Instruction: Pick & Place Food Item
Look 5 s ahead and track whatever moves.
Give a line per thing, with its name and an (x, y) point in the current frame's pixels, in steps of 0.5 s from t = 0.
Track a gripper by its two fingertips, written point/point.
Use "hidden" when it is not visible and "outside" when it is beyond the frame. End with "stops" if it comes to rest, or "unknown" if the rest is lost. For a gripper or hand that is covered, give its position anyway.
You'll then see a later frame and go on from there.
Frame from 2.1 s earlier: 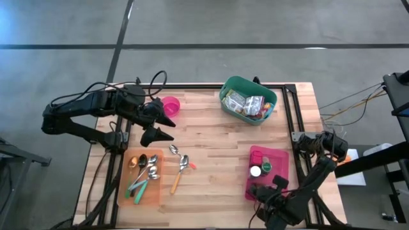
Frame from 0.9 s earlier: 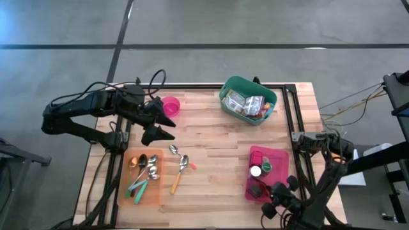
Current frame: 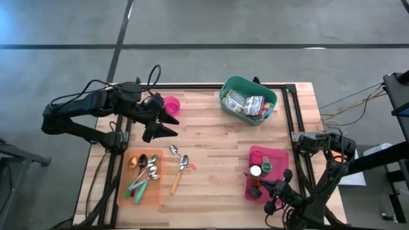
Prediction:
robot's left gripper: (179, 124)/(177, 135) (180, 122)/(178, 133) (181, 121)/(179, 131) (182, 121)/(179, 130) (182, 121)/(179, 130) (182, 121)/(179, 131) (182, 121)/(179, 131) (182, 121)/(179, 131) (182, 123)/(179, 132) (183, 131)/(186, 140) (169, 134)/(173, 145)
robot's right gripper: (260, 181)/(260, 181) (259, 177)/(259, 177) (259, 175)/(259, 175) (259, 176)/(259, 176) (260, 176)/(260, 176) (259, 179)/(261, 174) (256, 183)/(260, 175) (257, 184)/(261, 176) (257, 186)/(262, 177) (253, 184)/(258, 176) (237, 161)/(244, 153)

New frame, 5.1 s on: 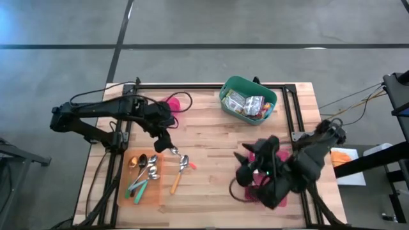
wooden-handled spoon: (180, 173) (180, 173) (180, 173) (180, 173) (180, 173) (179, 173) (179, 174) (180, 174) (179, 173) (157, 160) (140, 165)
robot's left gripper: (169, 136)/(173, 147) (170, 153)/(174, 161) (178, 167)/(184, 173) (178, 170)/(185, 176) (178, 167)/(185, 173) (179, 170)/(183, 174) (181, 172)/(181, 172) (185, 172)/(185, 172) (185, 171)/(185, 171) (173, 161)/(173, 161) (142, 164)/(142, 164)
robot's right gripper: (235, 154)/(243, 147) (247, 128)/(255, 124) (265, 123)/(272, 118) (269, 123)/(275, 116) stops

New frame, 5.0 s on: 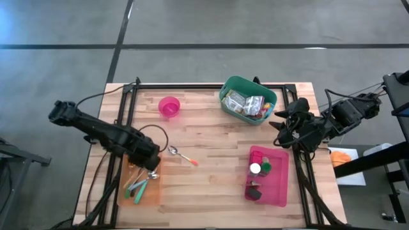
wooden-handled spoon: (140, 165) (142, 174) stops
robot's left gripper: (142, 164)/(142, 164) (146, 170)/(146, 170) (148, 171)/(148, 171) (148, 170)/(148, 170) (146, 172)/(151, 174) (151, 166)/(157, 168) (176, 146)/(177, 153) (179, 148)/(177, 155) (183, 151)/(180, 157) (183, 153)/(180, 159) (181, 157)/(181, 157)
robot's right gripper: (269, 123)/(274, 115) (269, 123)/(274, 115) (268, 123)/(273, 115) (267, 123)/(273, 116) (267, 123)/(273, 116) (267, 123)/(273, 116) (267, 123)/(273, 116) (265, 129)/(269, 122) stops

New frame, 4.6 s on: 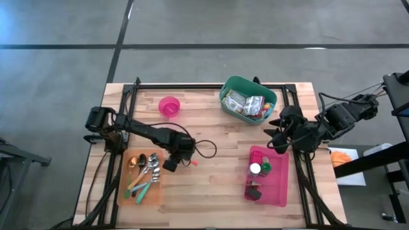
spoon with orange-tipped handle: (182, 155) (182, 155) (181, 154) (176, 155) (164, 164) (150, 178) (148, 180) (148, 180) (148, 180) stops
robot's left gripper: (183, 154)/(180, 159) (181, 157)/(181, 157) (182, 155)/(182, 155) (175, 153)/(175, 153) (163, 160)/(163, 160) (149, 173)/(149, 173) (148, 176)/(148, 176) (149, 175)/(149, 175) (149, 176)/(149, 176) (151, 177)/(151, 177) (159, 176)/(151, 177)

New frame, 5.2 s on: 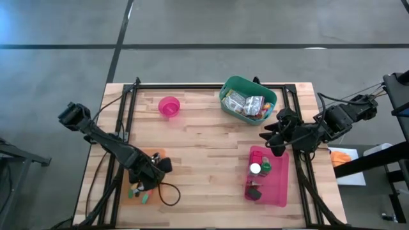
robot's left gripper: (163, 173)/(153, 176) (163, 169)/(153, 177) (176, 125)/(176, 138) (172, 120)/(172, 132) (158, 115)/(158, 127) (155, 120)/(155, 130) (156, 123)/(156, 133) (159, 129)/(158, 139) (161, 135)/(159, 145) (162, 136)/(160, 146) (164, 138)/(162, 148)
robot's right gripper: (259, 135)/(264, 129) (260, 135)/(264, 128) (266, 126)/(268, 116) (274, 118)/(276, 108) (295, 107)/(294, 99) (311, 112)/(305, 105) (299, 137)/(292, 128) (293, 153)/(285, 145) (283, 160)/(275, 152) (276, 165)/(269, 156) (272, 168)/(266, 159)

